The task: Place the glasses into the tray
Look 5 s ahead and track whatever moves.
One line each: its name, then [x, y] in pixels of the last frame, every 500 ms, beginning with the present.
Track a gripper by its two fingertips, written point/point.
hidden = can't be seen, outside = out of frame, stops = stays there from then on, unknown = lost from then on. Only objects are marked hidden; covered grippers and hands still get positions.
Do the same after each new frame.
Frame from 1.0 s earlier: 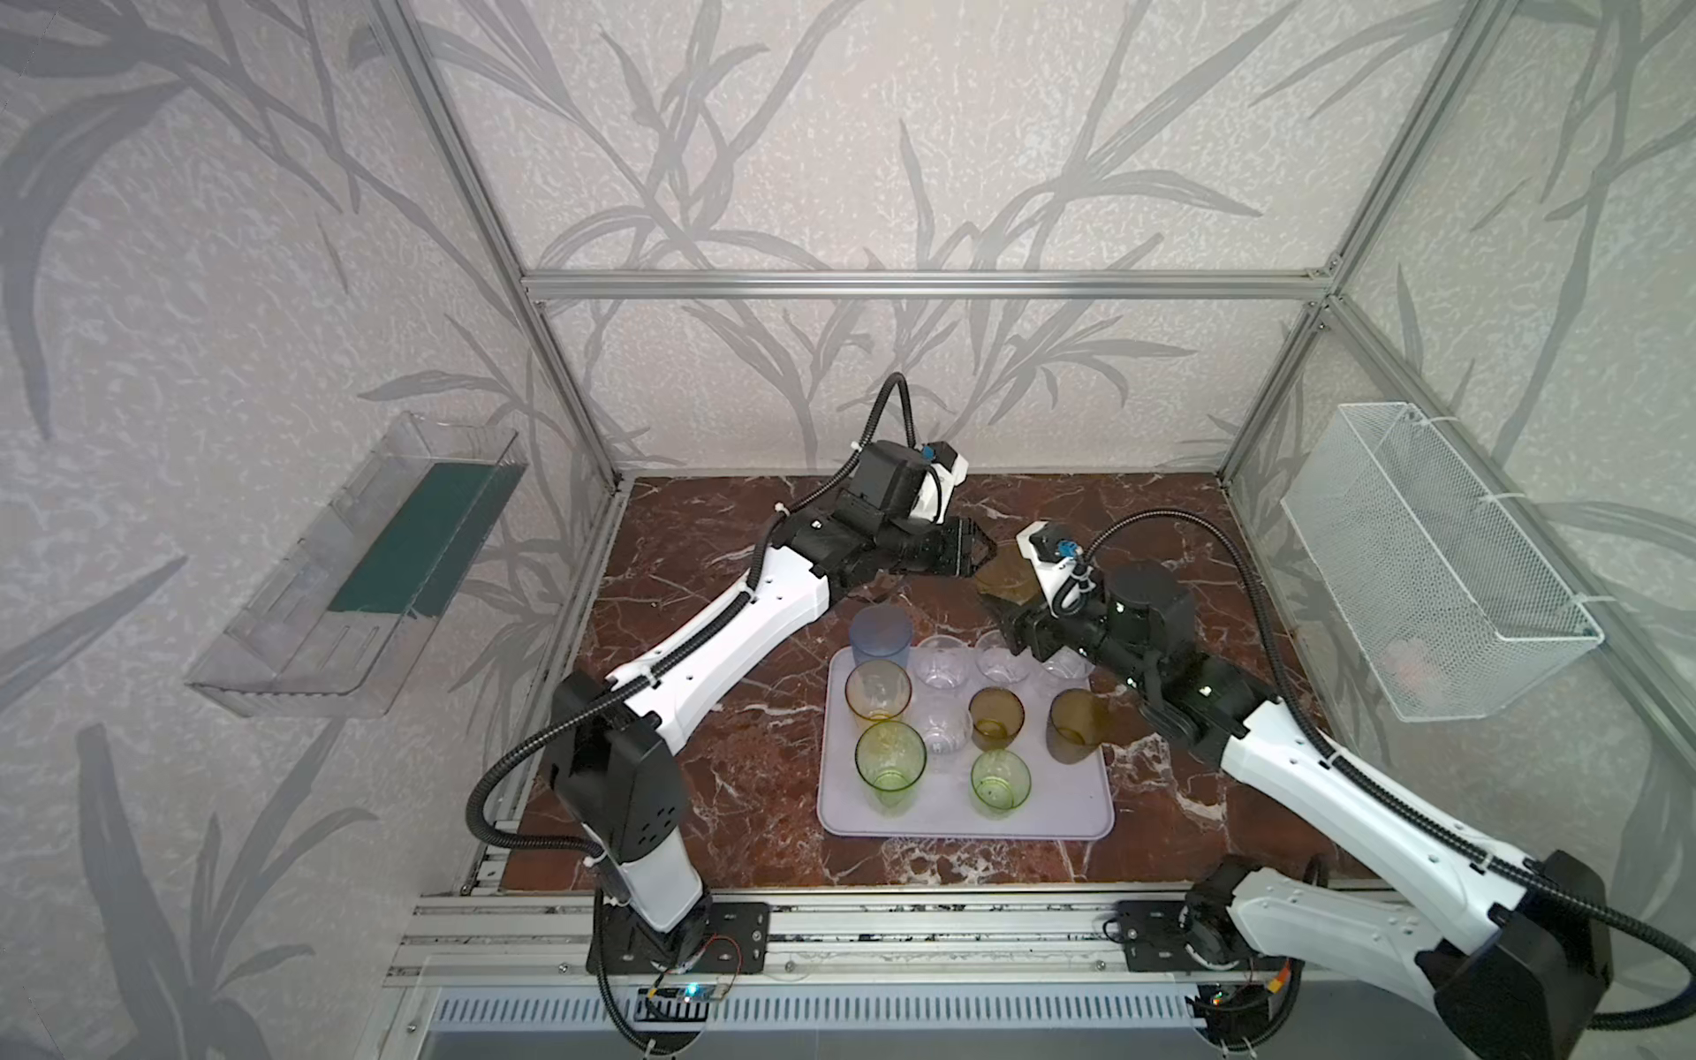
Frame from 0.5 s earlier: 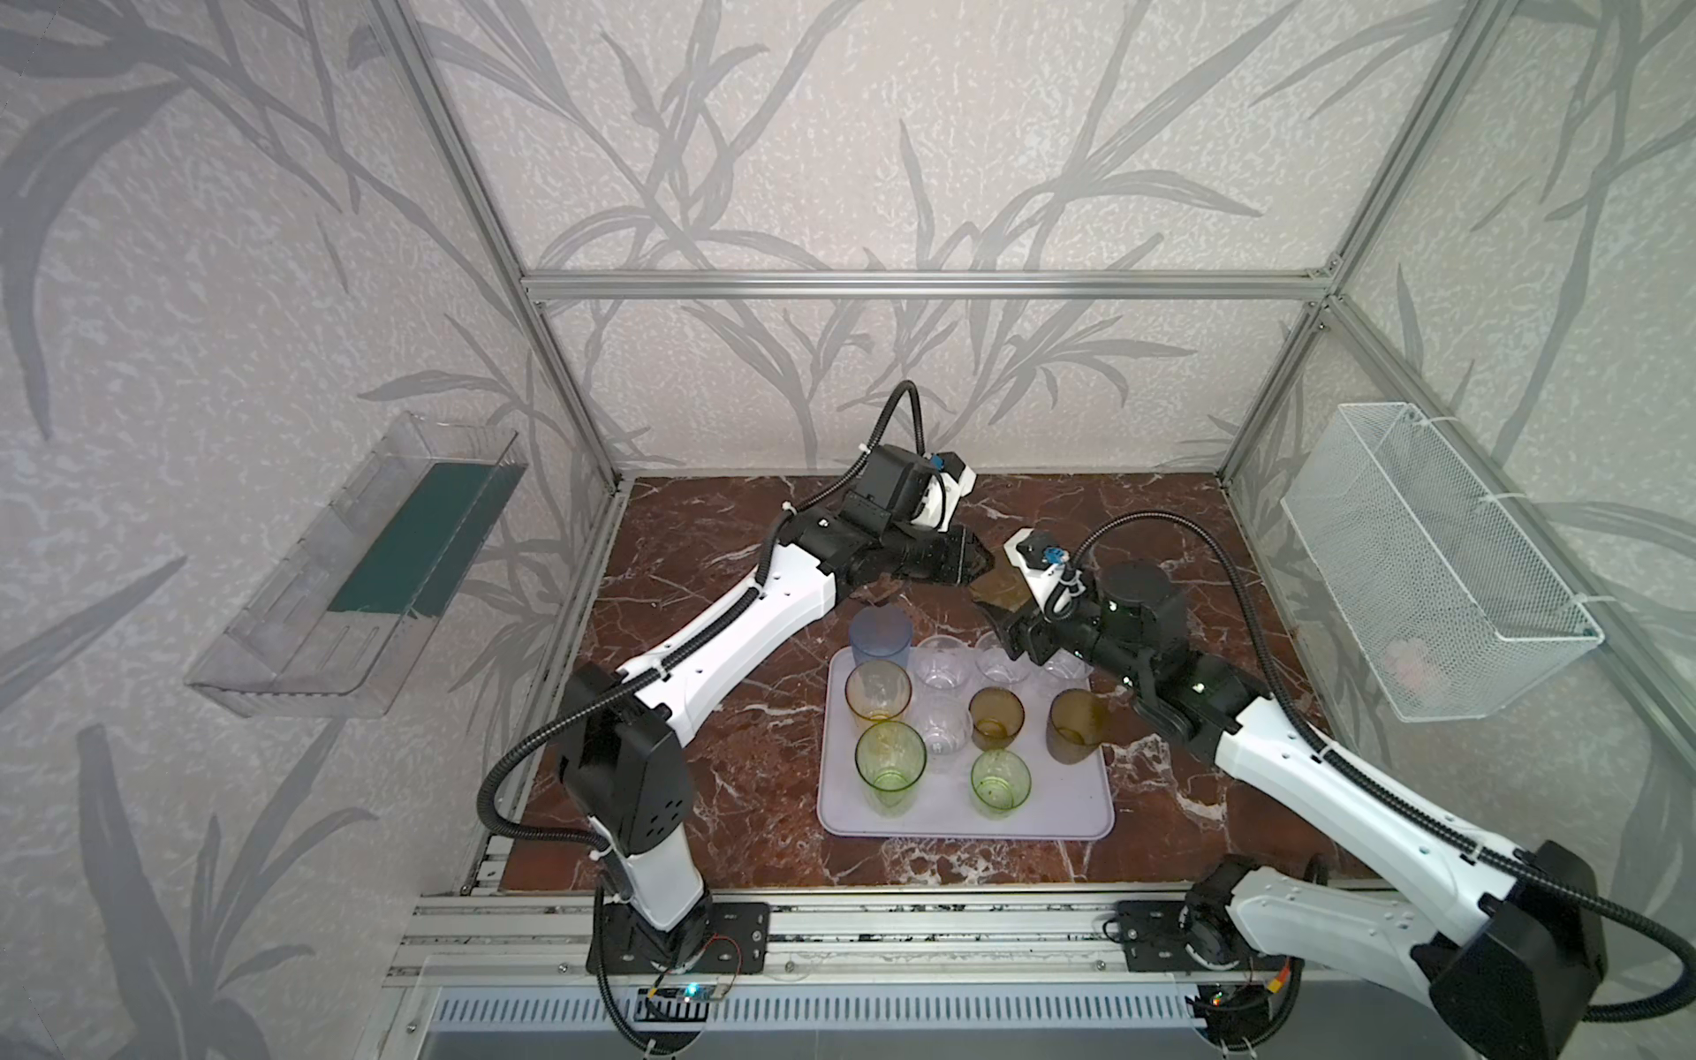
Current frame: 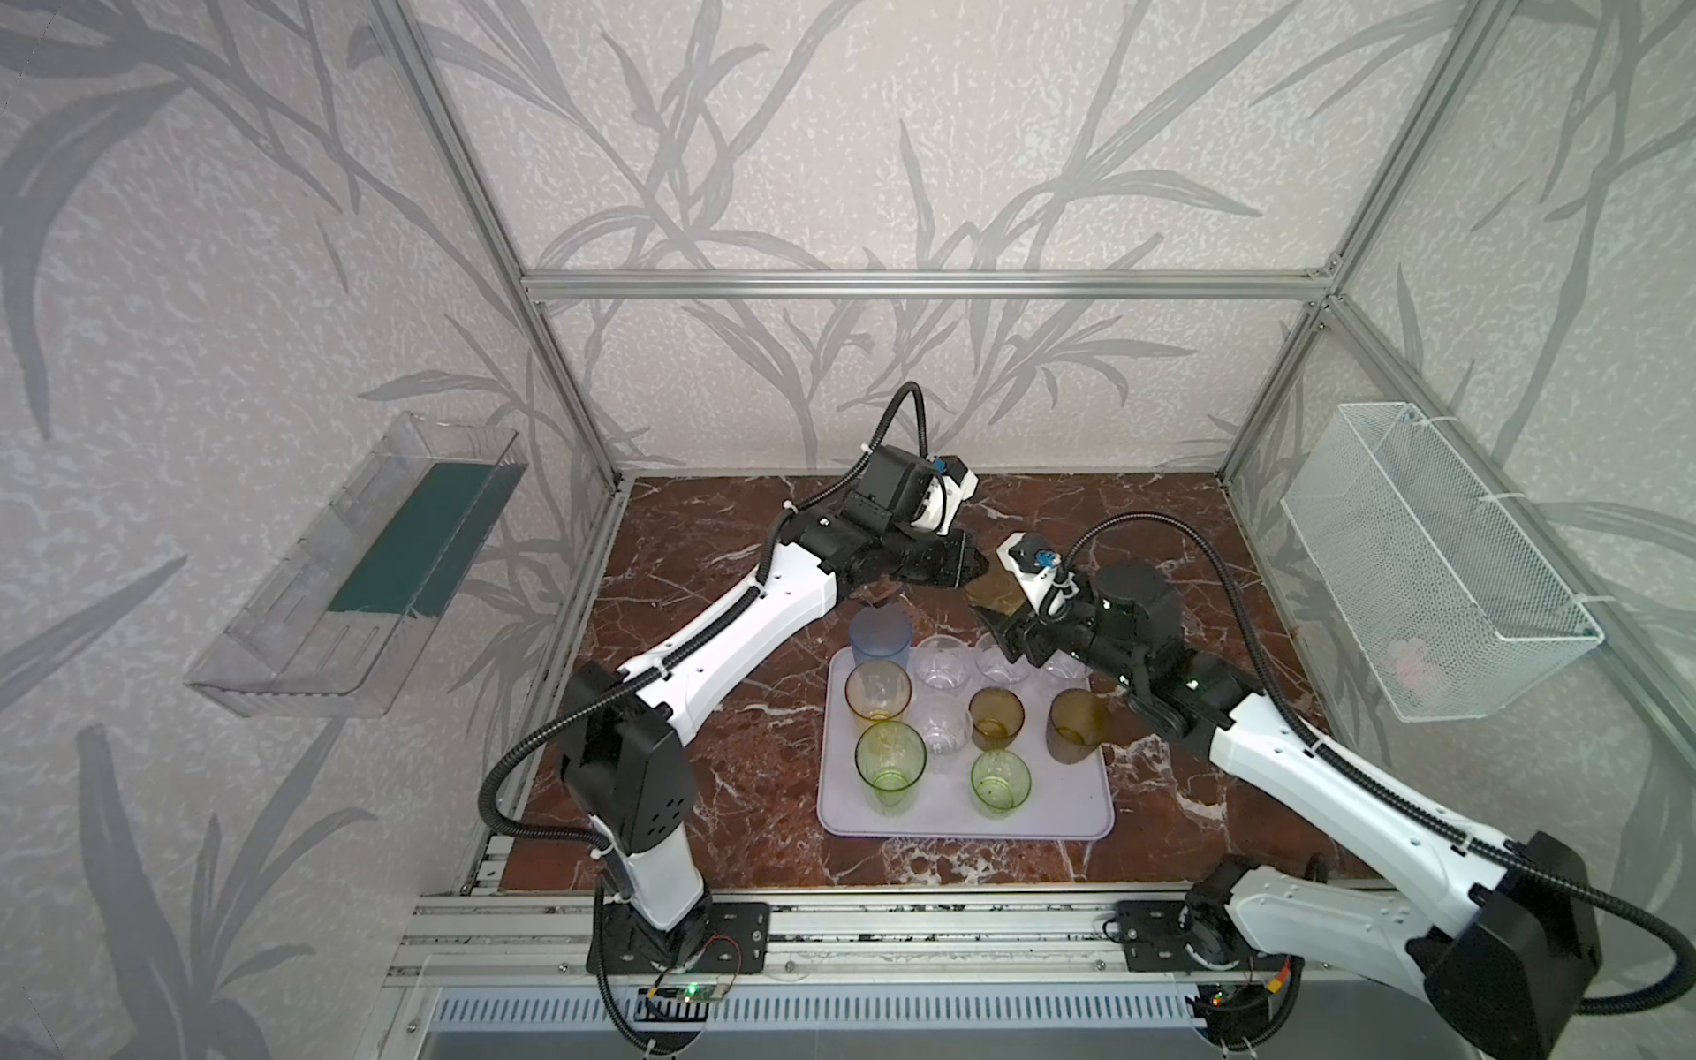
yellow glass: [996, 588] [994, 579] [993, 577] [1011, 636] [1039, 702] [1063, 752] [1076, 783] stops
robot's left gripper: [986, 568]/[990, 568] [980, 562]/[983, 562] [952, 545]/[954, 545] [971, 606]/[973, 607] [1015, 675]/[1017, 677] [1047, 728]/[1048, 729] [1059, 753]/[1061, 754] [1067, 752]/[1068, 754] [1063, 754]/[1065, 756] [1058, 747]/[1075, 765] [1049, 727]/[1090, 769]
robot's right gripper: [970, 607]/[1015, 562] [967, 605]/[1020, 553] [995, 582]/[1058, 541] [1076, 552]/[1144, 558] [1089, 575]/[1155, 590] [1107, 576]/[1173, 594] stops

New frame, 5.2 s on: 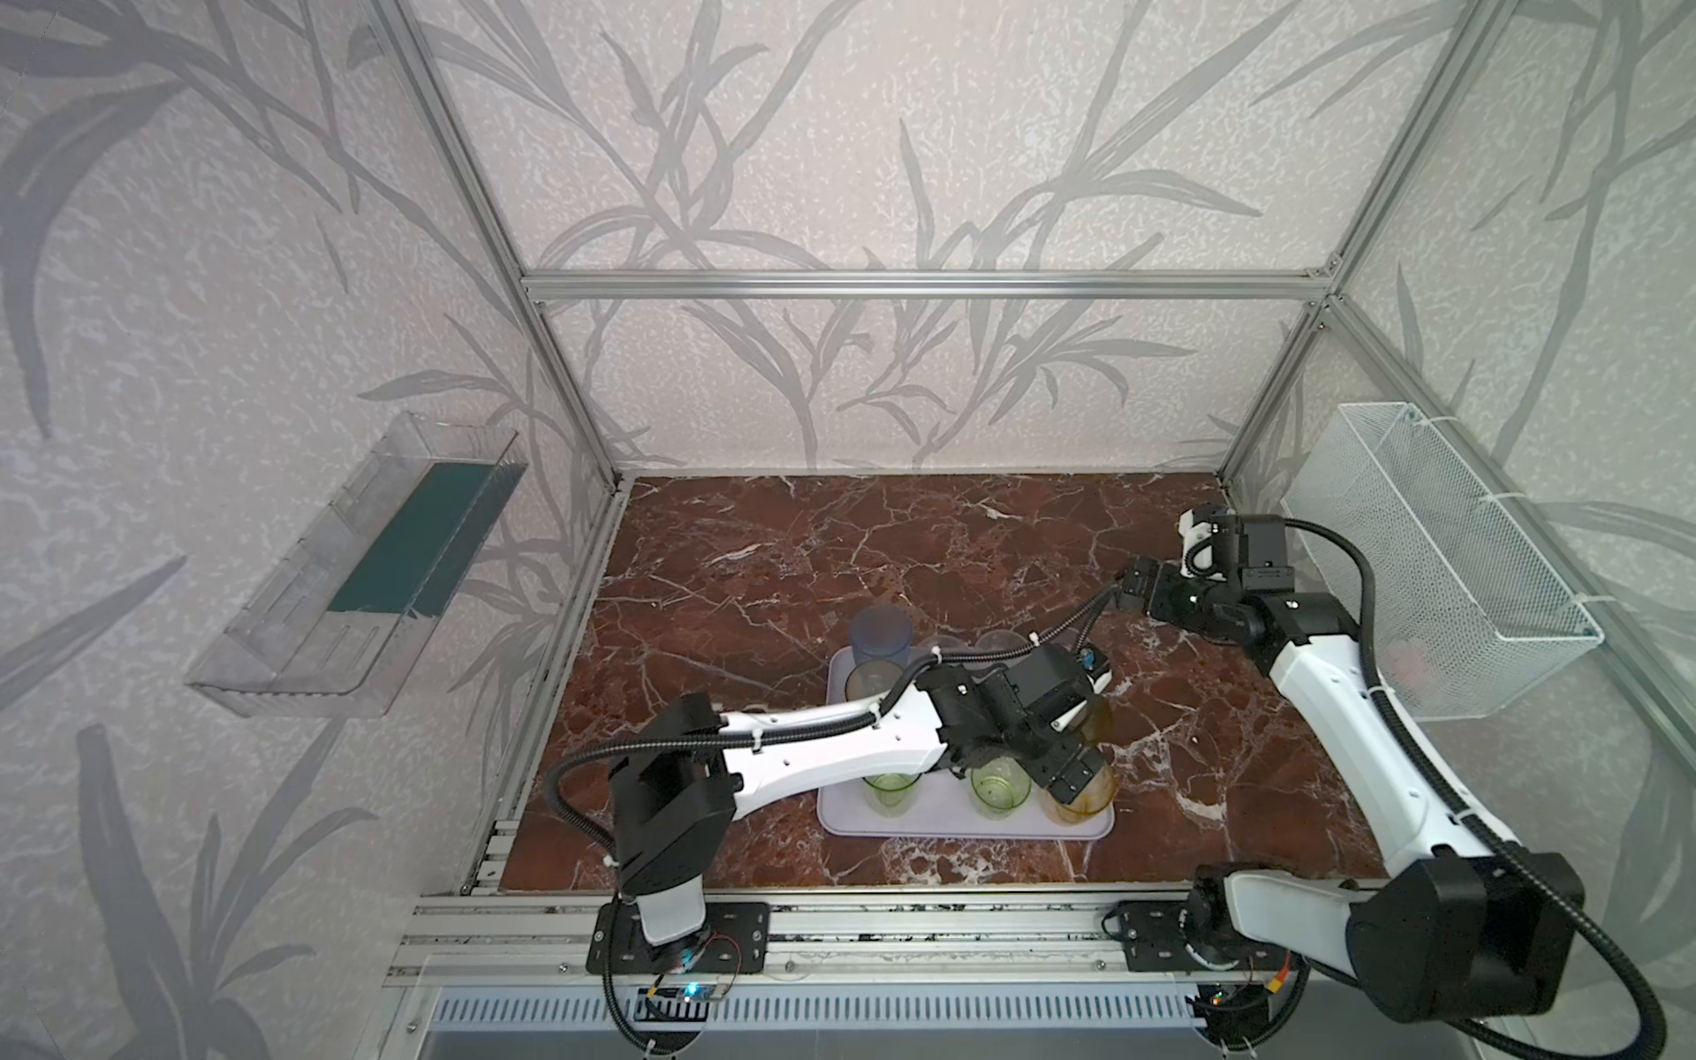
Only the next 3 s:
robot's left gripper: [1038, 712]/[1094, 769] [852, 549]/[927, 572] [648, 577]/[718, 561] [630, 606]/[698, 586] [648, 634]/[714, 617] stops
robot's right gripper: [1112, 581]/[1177, 601] [1133, 567]/[1202, 583] [1139, 611]/[1212, 621] [1131, 610]/[1202, 614] [1106, 626]/[1171, 626] [1079, 617]/[1143, 606] [1086, 618]/[1150, 610]

